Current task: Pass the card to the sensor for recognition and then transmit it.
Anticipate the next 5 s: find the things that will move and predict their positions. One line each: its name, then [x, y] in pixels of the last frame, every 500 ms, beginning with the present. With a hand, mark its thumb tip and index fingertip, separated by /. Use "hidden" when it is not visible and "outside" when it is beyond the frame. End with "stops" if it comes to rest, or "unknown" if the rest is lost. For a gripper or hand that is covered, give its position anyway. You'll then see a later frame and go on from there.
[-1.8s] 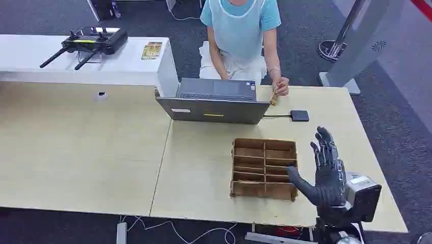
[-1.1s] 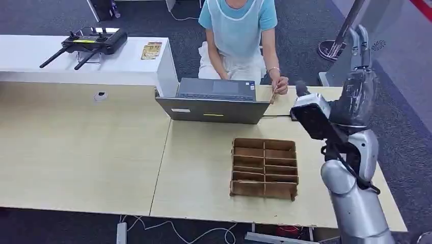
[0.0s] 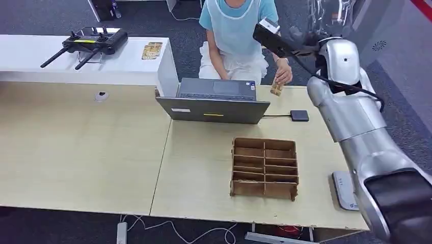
yellow printed card: [277, 86] [294, 40] [298, 52] [304, 54] [316, 49] [327, 44] [334, 51] [344, 103] [352, 148] [359, 171] [366, 184]
robot hand: [293, 30]/[311, 0] [290, 47]/[305, 1] [297, 59]/[314, 22] [303, 59]/[311, 39] [313, 55]/[322, 36] [324, 50]/[332, 33] [337, 51]/[343, 40] [347, 104]/[354, 95] [356, 149]/[363, 142] [363, 172]/[371, 165] [370, 185]/[379, 179]
human hand: [276, 79]/[279, 82] [290, 30]/[293, 33] [290, 45]/[298, 46] [294, 55]/[301, 55] [285, 57]/[292, 52] [276, 59]/[283, 48] [272, 91]/[281, 94] [267, 93]/[272, 96] [262, 95]/[265, 98] stops

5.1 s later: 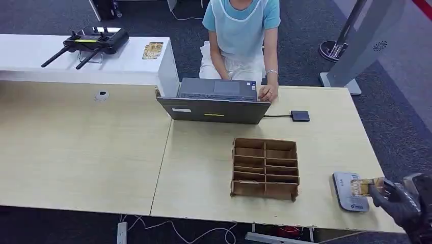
yellow printed card: [367, 187] [366, 190] [365, 191] [366, 191] [366, 191] [368, 191] [371, 180] [377, 142] [354, 107] [324, 73] [292, 59]
robot hand: [371, 188]/[380, 181] [369, 190]/[379, 184] [369, 191]/[378, 185] [369, 190]/[378, 185] [369, 190]/[379, 185] [370, 190]/[380, 185] [375, 179]/[384, 174] [382, 142]/[391, 135] [357, 108]/[365, 98] [323, 75]/[330, 64] [292, 64]/[296, 51]

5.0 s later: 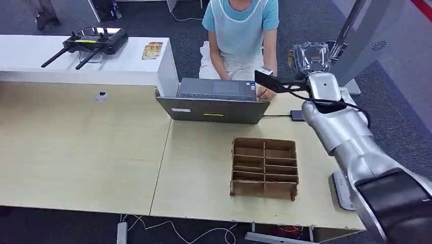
yellow printed card: [292, 59] [286, 62] [285, 63] [285, 67] [283, 83] [277, 95] [275, 94] stops
robot hand: [292, 64]/[296, 51] [288, 68]/[290, 54] [286, 69]/[288, 54] [285, 68]/[297, 27] [294, 47]/[339, 3] [307, 81]/[375, 27] [294, 155]/[341, 106] [288, 202]/[319, 159] [289, 202]/[313, 163] [285, 193]/[303, 155] [276, 192]/[287, 152]
human hand: [258, 94]/[261, 98] [284, 69]/[284, 80] [285, 62]/[283, 73] [285, 65]/[283, 75] [282, 83]/[281, 91] [275, 94]/[275, 101] [275, 94]/[272, 100] stops

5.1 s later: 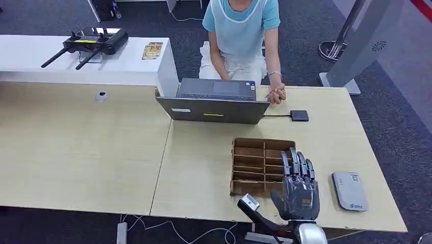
yellow printed card: [272, 93] [272, 93] [272, 93] [272, 93] [272, 93] [272, 93] [272, 93] [272, 93] [271, 92] [269, 83] [261, 70]
yellow printed card: [279, 176] [279, 176] [279, 176] [279, 176] [279, 176] [278, 175] [275, 175] [281, 152] [281, 93] [267, 50] [262, 46]
robot hand: [273, 192]/[283, 152] [277, 193]/[288, 153] [281, 194]/[293, 154] [282, 190]/[289, 162] [282, 185]/[286, 172] [280, 182]/[283, 172] [276, 178]/[280, 168] [285, 155]/[288, 147] [282, 96]/[284, 87] [270, 54]/[268, 44] [265, 50]/[262, 40]
human hand: [274, 92]/[271, 100] [274, 92]/[271, 100] [274, 92]/[271, 100] [274, 92]/[271, 100] [274, 92]/[271, 100] [274, 92]/[271, 100] [274, 92]/[271, 100] [274, 92]/[270, 100] [273, 91]/[269, 98] [269, 82]/[265, 89] [262, 66]/[258, 73]

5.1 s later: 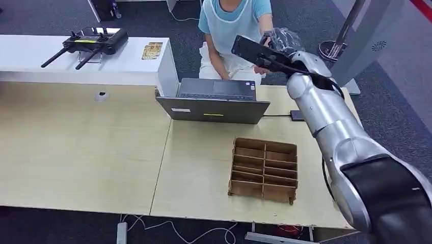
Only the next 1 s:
yellow printed card: [259, 67] [257, 68] [271, 80]
yellow printed card: [261, 47] [264, 54] [273, 77]
robot hand: [265, 51]/[262, 41] [267, 52]/[264, 37] [265, 47]/[290, 8]
human hand: [260, 62]/[257, 70] [259, 61]/[255, 71] [275, 77]/[268, 85]

